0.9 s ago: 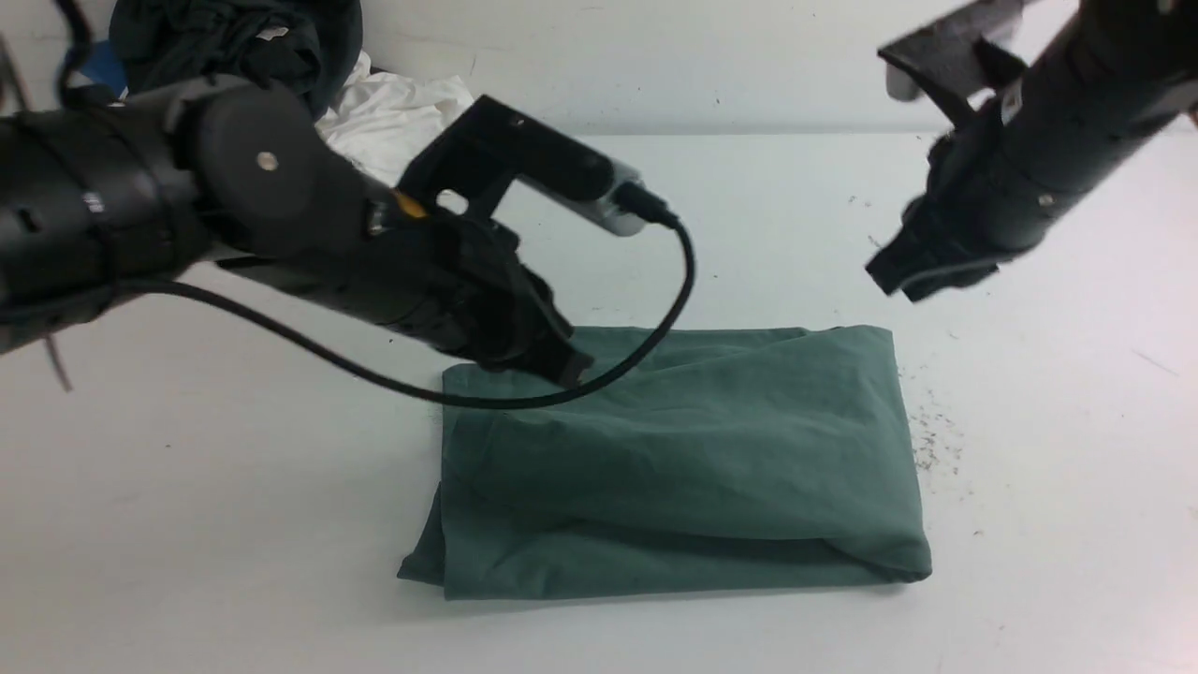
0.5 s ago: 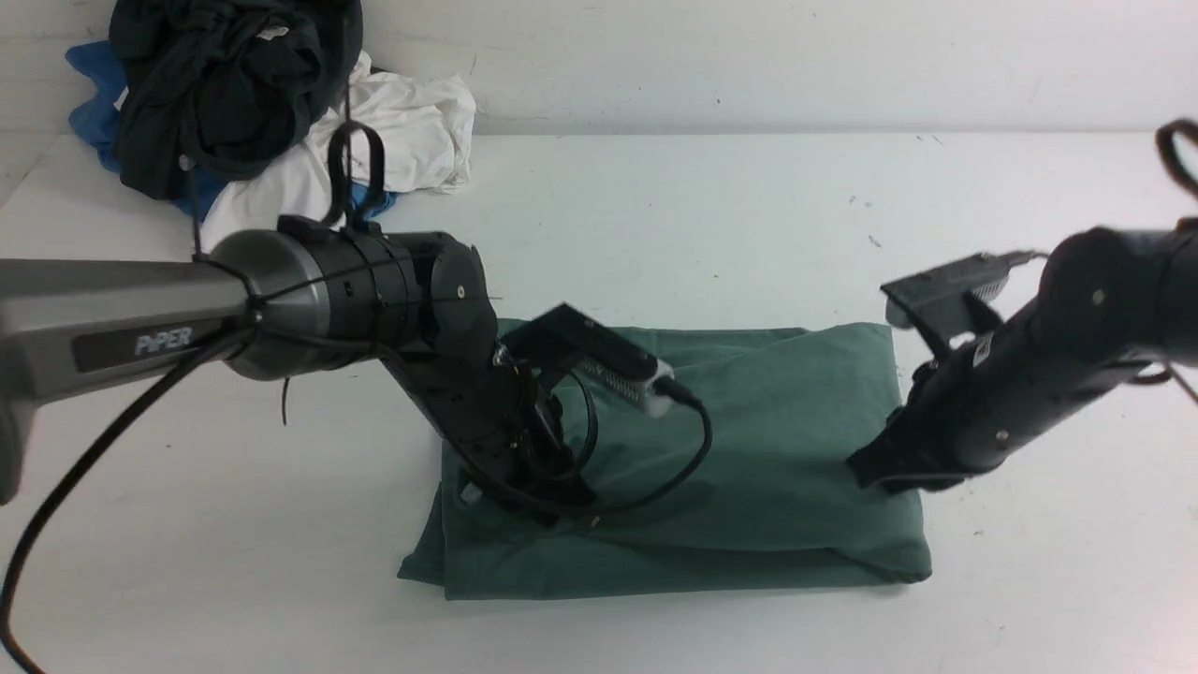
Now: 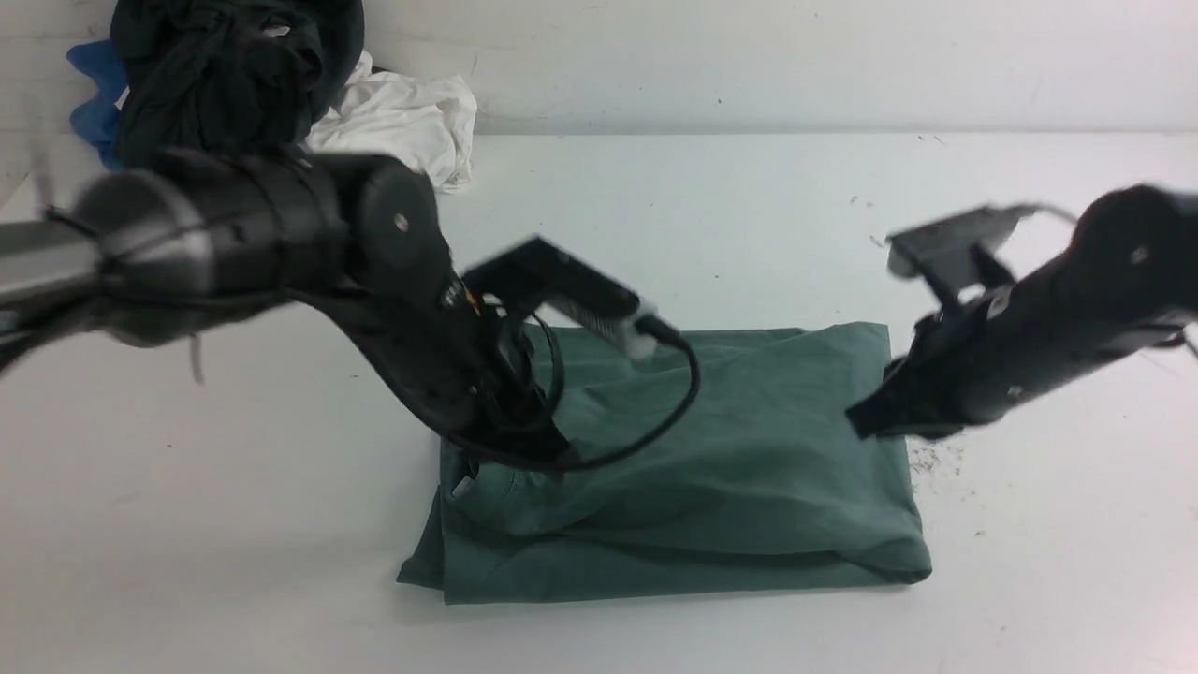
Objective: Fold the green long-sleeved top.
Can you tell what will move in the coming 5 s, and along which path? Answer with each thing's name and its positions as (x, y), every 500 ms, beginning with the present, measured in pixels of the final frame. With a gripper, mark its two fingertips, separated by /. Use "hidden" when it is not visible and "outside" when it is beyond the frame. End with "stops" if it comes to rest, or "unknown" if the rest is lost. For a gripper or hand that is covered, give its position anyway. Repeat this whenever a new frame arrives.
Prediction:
robot's left gripper: (538, 458)/(538, 458) (187, 436)/(187, 436) outside outside outside outside outside outside outside (7, 531)/(8, 531) (17, 634)/(17, 634)
robot's right gripper: (878, 418)/(878, 418) (1132, 161)/(1132, 161) outside outside outside outside outside outside stops

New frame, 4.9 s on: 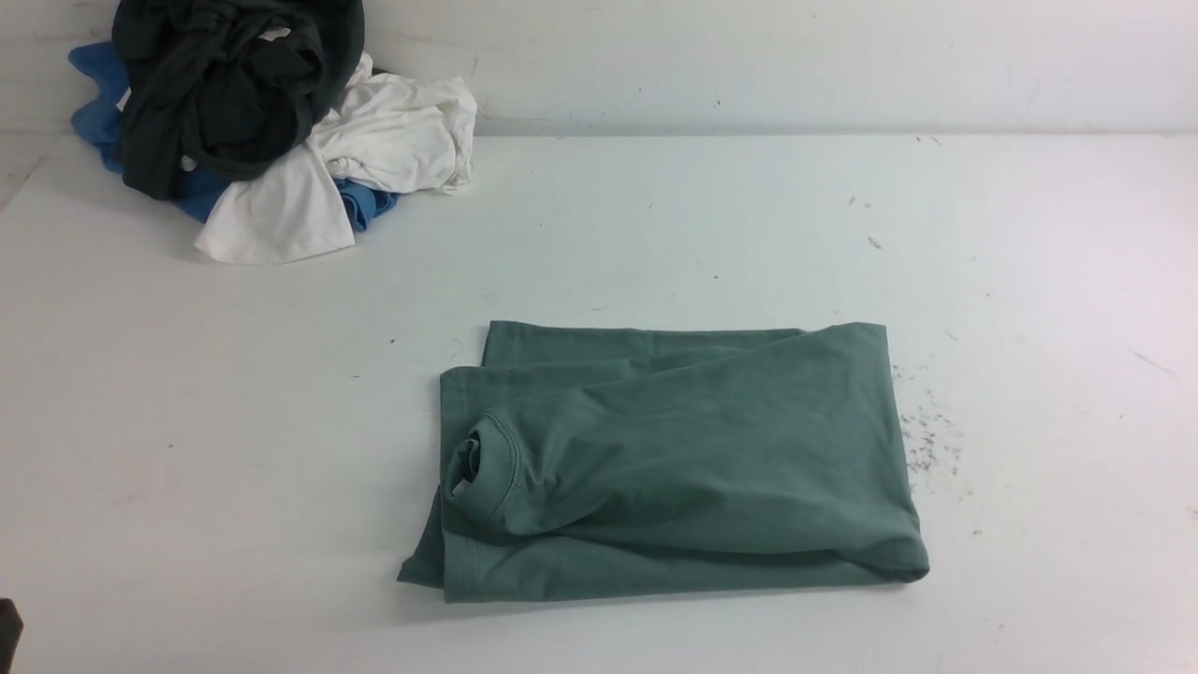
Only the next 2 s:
robot's left gripper: (5, 617)/(5, 617) outside stops

